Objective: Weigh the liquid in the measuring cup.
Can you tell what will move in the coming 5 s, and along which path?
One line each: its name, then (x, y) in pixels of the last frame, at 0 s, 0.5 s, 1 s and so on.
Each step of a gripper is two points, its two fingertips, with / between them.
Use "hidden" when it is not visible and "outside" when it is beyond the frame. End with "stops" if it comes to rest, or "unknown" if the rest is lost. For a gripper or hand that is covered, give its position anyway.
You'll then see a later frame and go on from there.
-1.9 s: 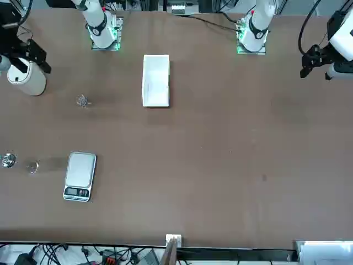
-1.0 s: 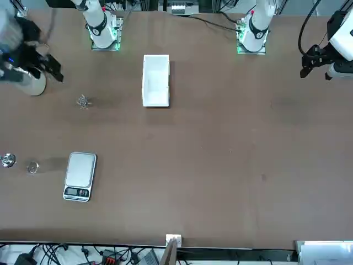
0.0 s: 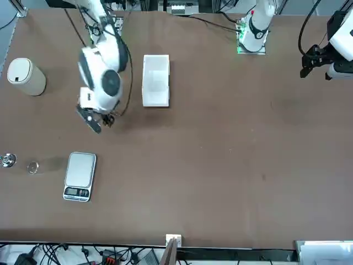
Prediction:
left gripper: (87, 113)/(99, 131) (91, 108)/(96, 125) (95, 102)/(93, 119) (95, 100)/(89, 116) (90, 100)/(84, 116) (88, 98)/(81, 113) (86, 97)/(79, 112) (85, 96)/(78, 111) (84, 95)/(78, 110) (83, 94)/(77, 108) (82, 94)/(76, 105)

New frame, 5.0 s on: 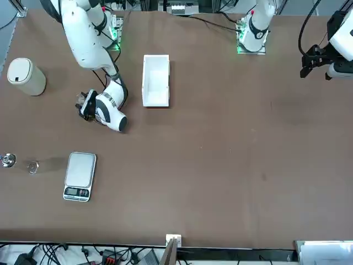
small clear glass measuring cup: (81, 100) (80, 103) (77, 118) (73, 146) (76, 155) (79, 164) (81, 169) stops
left gripper: (82, 94)/(76, 105) (80, 97)/(74, 110) (75, 113)/(71, 126) (69, 141)/(70, 156) (70, 150)/(72, 165) (72, 159)/(75, 174) (73, 161)/(77, 180) (77, 155)/(81, 175) (87, 140)/(92, 161) (77, 136)/(87, 157) (44, 136)/(62, 152)

